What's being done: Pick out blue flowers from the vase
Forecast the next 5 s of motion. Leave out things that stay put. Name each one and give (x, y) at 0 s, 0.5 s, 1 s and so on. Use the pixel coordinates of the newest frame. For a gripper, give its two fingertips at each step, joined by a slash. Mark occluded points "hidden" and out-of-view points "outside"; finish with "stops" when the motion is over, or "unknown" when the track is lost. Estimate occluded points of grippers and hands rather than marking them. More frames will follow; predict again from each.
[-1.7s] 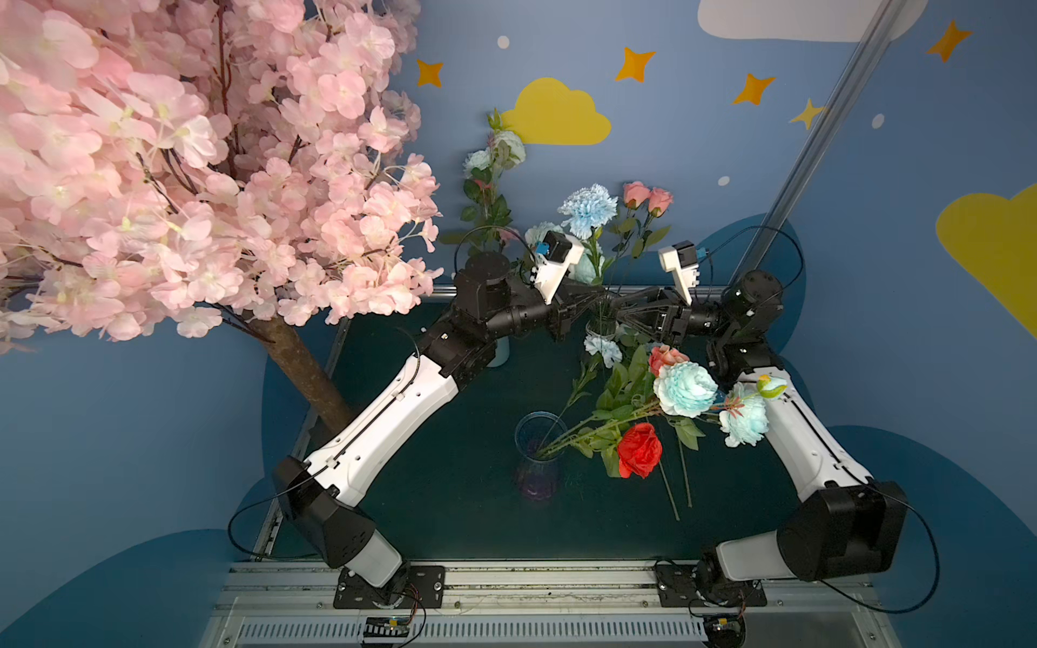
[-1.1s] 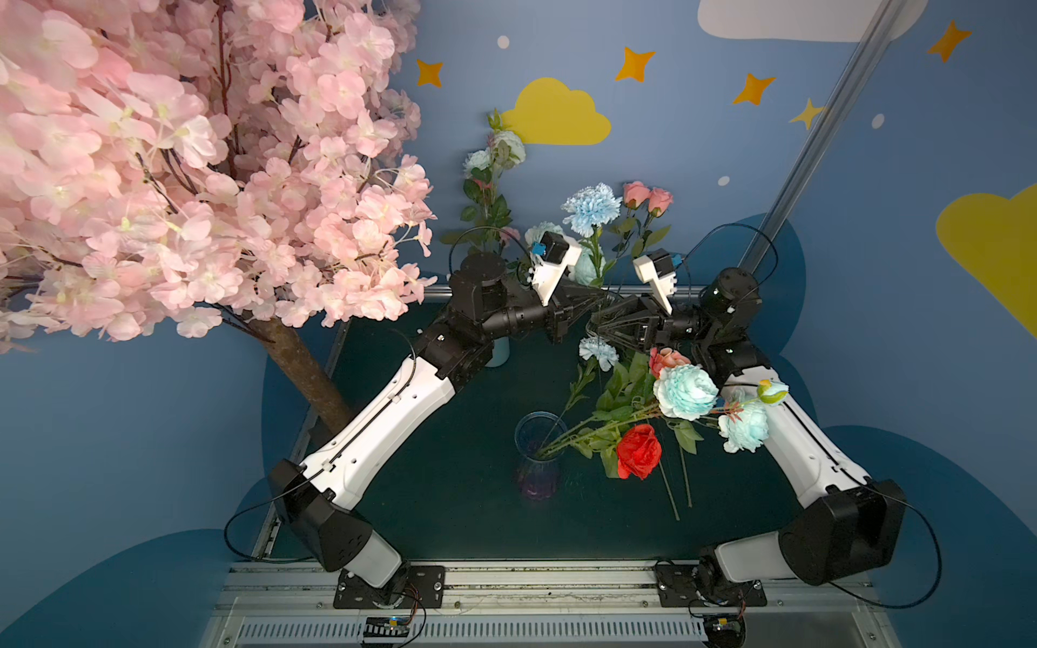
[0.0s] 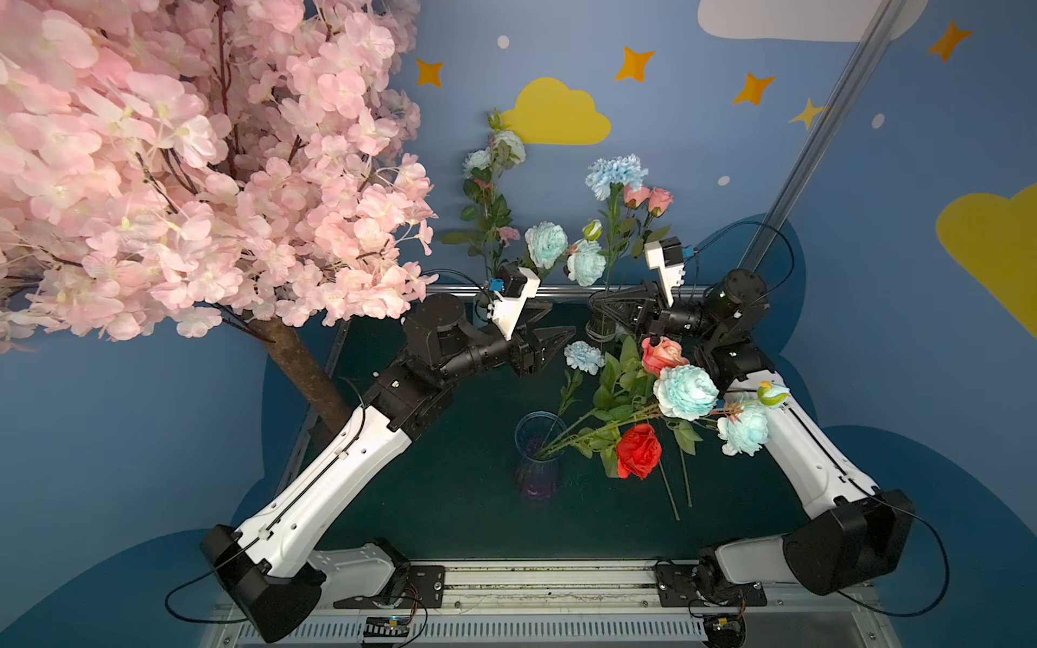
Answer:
large blue carnation: (612, 233) (663, 201) (677, 197) (635, 237) (639, 254) (671, 268) (679, 320) (677, 323) (672, 313) (659, 353) (626, 397)
pale blue peony stem with bud: (682, 415) (683, 419) (684, 422) (684, 424) (686, 428) (691, 427) (709, 424) (702, 422) (688, 420) stops
coral pink rose: (625, 386) (635, 376) (636, 376) (625, 389) (627, 388) (635, 390) (653, 399) (643, 396) (626, 390) stops
left gripper: (553, 305)/(575, 330) (540, 314)/(564, 337) (533, 319)/(557, 340) (533, 319)/(557, 340) (533, 319)/(557, 340) (530, 322)/(554, 342) (515, 336)/(538, 351) (509, 338)/(533, 351) (506, 337)/(530, 349) (499, 336)/(524, 347) (493, 337)/(518, 348)
right gripper: (590, 300)/(590, 305) (623, 268)/(622, 274) (636, 264)/(634, 270) (617, 300)/(616, 306) (626, 307)/(624, 313) (659, 317)/(656, 321) (674, 344)/(671, 349) (677, 345)/(673, 350) (676, 338)/(673, 343) (664, 369)/(660, 374) (636, 399)/(629, 404)

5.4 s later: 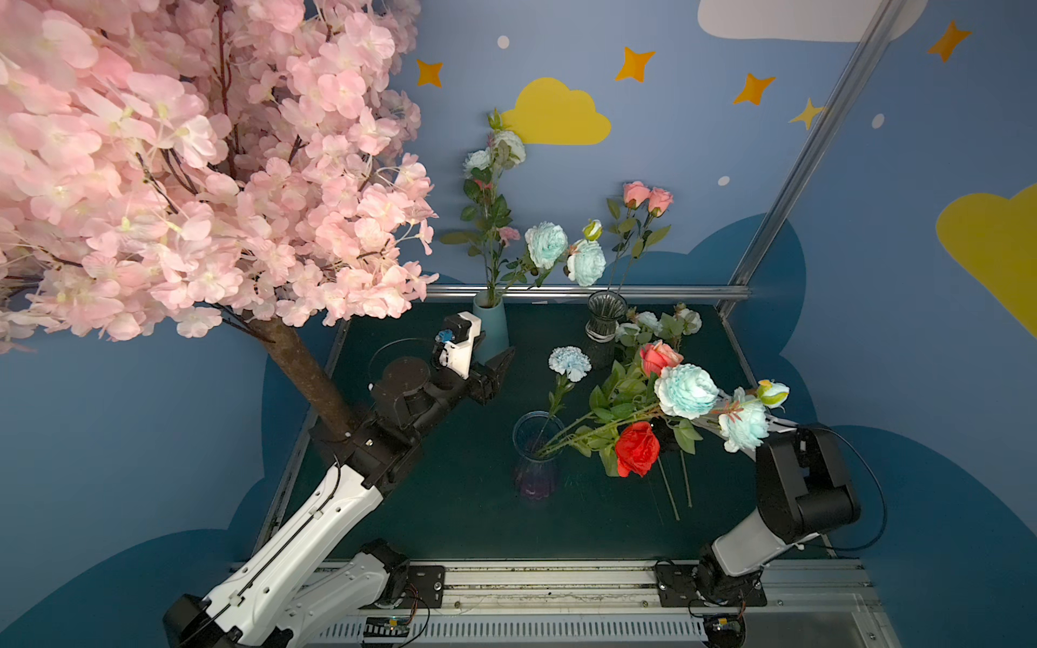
pale blue peony stem with bud: (682, 413) (684, 415) (684, 416) (684, 413) (684, 413) (679, 403) (671, 386) (665, 374) (670, 380) (672, 382) (650, 354)
red rose: (612, 447) (612, 447) (612, 447) (612, 447) (612, 447) (613, 441) (615, 430) (616, 422) (616, 427) stops
coral pink rose: (621, 387) (621, 387) (621, 387) (621, 387) (621, 387) (618, 382) (613, 374) (610, 368) (611, 369) (612, 369) (597, 360)
left gripper: (489, 335)/(515, 347) (486, 335)/(510, 348) (497, 340)/(522, 358) (515, 368)/(536, 389) (562, 394)/(577, 415) (583, 405)/(594, 422) (589, 405)/(596, 416) (592, 406)/(597, 412) (588, 411)/(593, 417) stops
right gripper: (638, 399)/(624, 407) (651, 392)/(637, 400) (671, 376)/(655, 386) (645, 386)/(635, 400) (638, 387)/(629, 402) (634, 387)/(626, 403) (633, 387)/(625, 403) (632, 387)/(624, 403) (630, 387)/(623, 403) stops

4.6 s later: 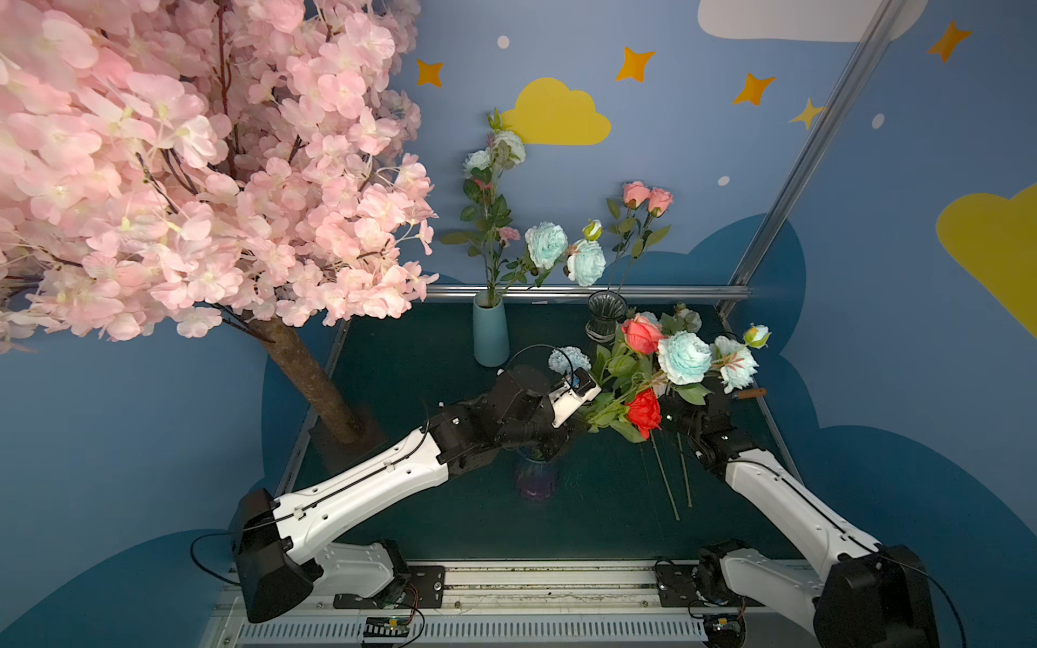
pale blue peony stem with bud: (671, 379) (645, 347) (650, 317) (653, 268) (591, 217) (572, 198) (572, 191) (570, 194) (567, 193) (567, 193) (574, 187)
red rose: (616, 423) (615, 434) (613, 444) (604, 409) (595, 382) (588, 371) stops
coral pink rose: (612, 369) (593, 357) (587, 353) (590, 355) (579, 349) stops
left gripper: (587, 413)/(591, 420) (579, 411)/(584, 416) (582, 395)/(587, 400) (583, 354)/(588, 358) (553, 316)/(557, 321) (551, 309)/(554, 314) (556, 313)/(559, 318) (553, 314)/(556, 319) (551, 316)/(554, 321) (551, 318)/(554, 322) (537, 319)/(549, 335)
right gripper: (627, 387)/(621, 403) (621, 386)/(614, 402) (620, 386)/(614, 402) (632, 373)/(626, 391) (631, 326)/(627, 343) (606, 332)/(604, 355) (553, 339)/(556, 360) (538, 343)/(540, 364) (548, 334)/(546, 355) (533, 348)/(533, 355) (536, 342)/(536, 348)

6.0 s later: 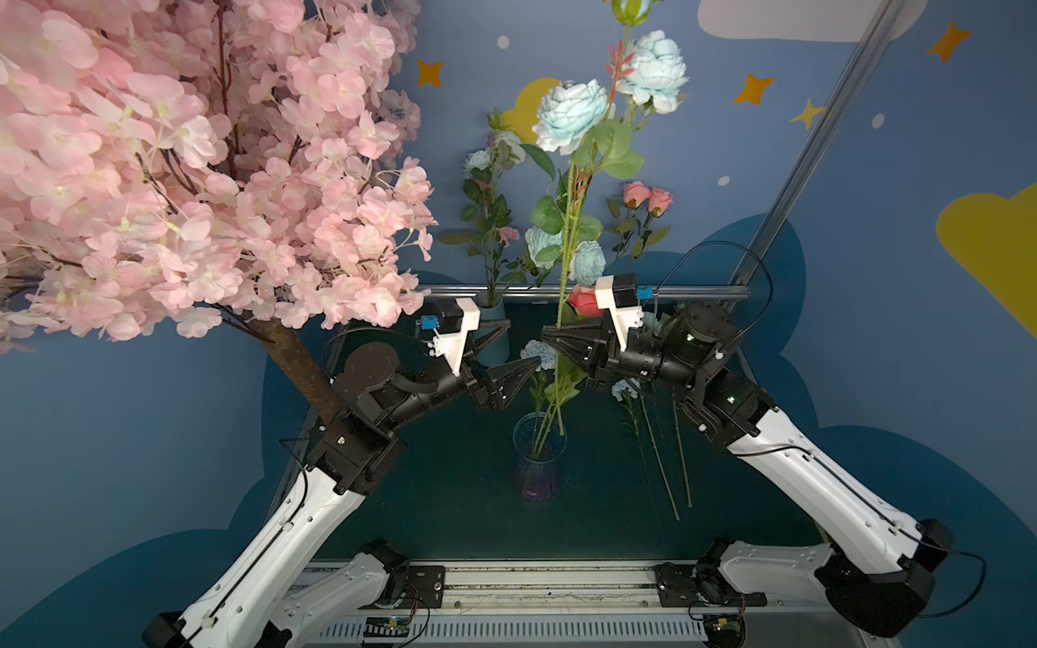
pale blue peony stem with bud: (587, 175) (649, 204) (712, 234) (734, 279) (716, 329) (716, 352) (698, 361) (700, 366) (710, 381) stops
left gripper: (510, 322)/(540, 360) (500, 340)/(528, 366) (490, 359)/(516, 373) (480, 368)/(504, 376) (470, 368)/(493, 374) stops
right gripper: (543, 329)/(543, 335) (596, 342)/(596, 348) (650, 355)/(649, 362) (690, 376)/(687, 382) (695, 386)/(690, 390) (703, 384)/(698, 389) (692, 386)/(687, 389) (692, 387)/(687, 390) (700, 384)/(677, 387) (716, 389)/(697, 387) (718, 366)/(701, 363)

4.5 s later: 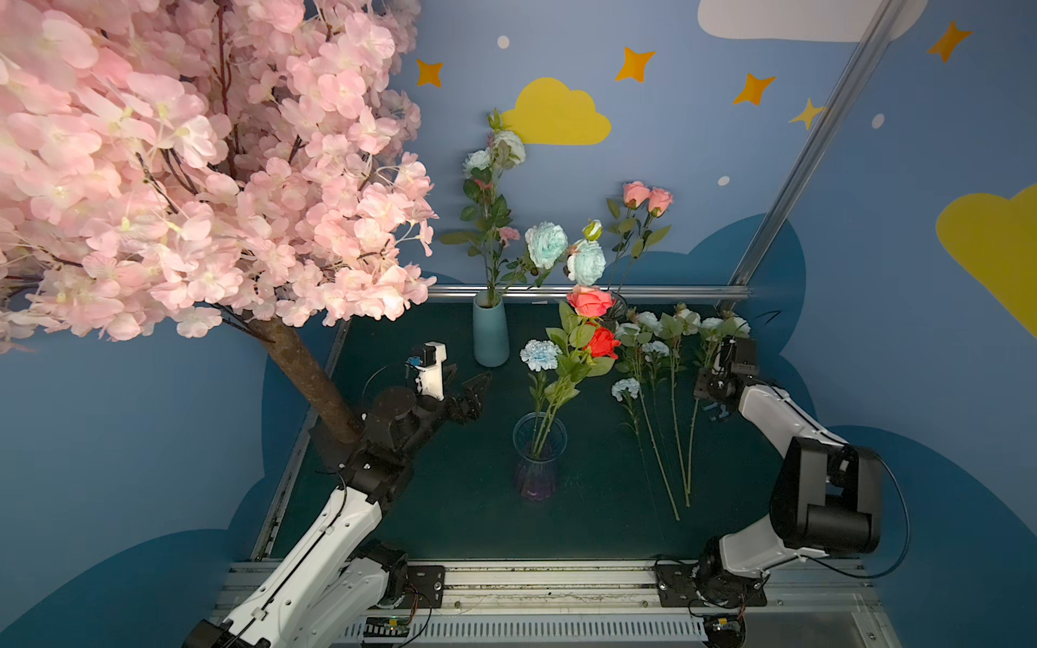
pale blue peony stem with bud: (708, 381) (708, 381) (708, 381) (704, 377) (695, 377) stops
left gripper: (465, 368)/(491, 374) (470, 368)/(494, 376) (468, 368)/(493, 374) (468, 368)/(493, 374) (468, 368)/(493, 374) (470, 367)/(496, 376) (474, 367)/(501, 379) (504, 384)/(524, 400) (522, 390)/(536, 407) (536, 395)/(546, 405) (536, 389)/(541, 399)
right gripper: (716, 389)/(697, 387) (718, 366)/(701, 363) (713, 371)/(698, 366) (703, 372)/(690, 368) (695, 370)/(681, 366) (681, 384)/(666, 384) (663, 400)/(649, 405) (622, 391)/(611, 403) (572, 415)/(567, 428) (556, 421)/(551, 434) (548, 416)/(543, 431)

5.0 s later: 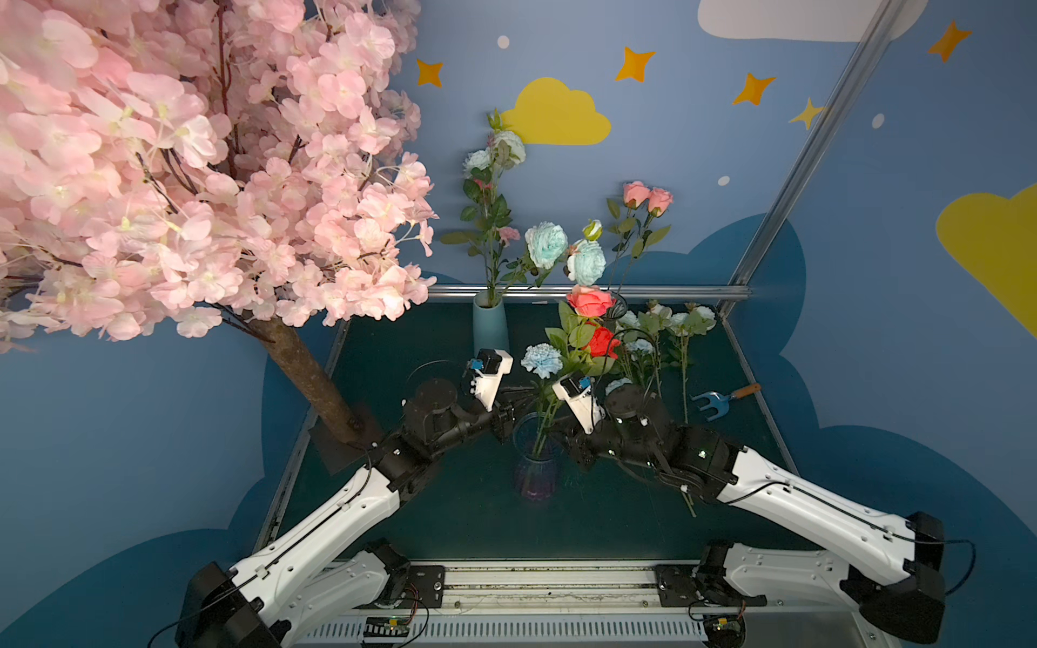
small blue carnation: (541, 389) (540, 384) (540, 384) (540, 384) (529, 385) (519, 387) (527, 379) (545, 372) (591, 365) (648, 366) (697, 369)
left gripper: (536, 389)/(541, 399) (535, 389)/(540, 399) (491, 390)/(508, 402) (501, 394)/(514, 404) (510, 395)/(522, 405) (511, 395)/(522, 405) (505, 394)/(519, 405) (502, 394)/(516, 405) (496, 395)/(513, 405) (491, 397)/(511, 407) (488, 399)/(510, 408)
right gripper: (548, 416)/(543, 431) (536, 413)/(533, 428) (536, 412)/(533, 426) (534, 413)/(530, 427) (527, 414)/(525, 426) (524, 415)/(523, 422) (529, 411)/(529, 417) (541, 404)/(541, 410) (576, 393)/(576, 400) (621, 390)/(621, 397) (659, 390)/(659, 397)

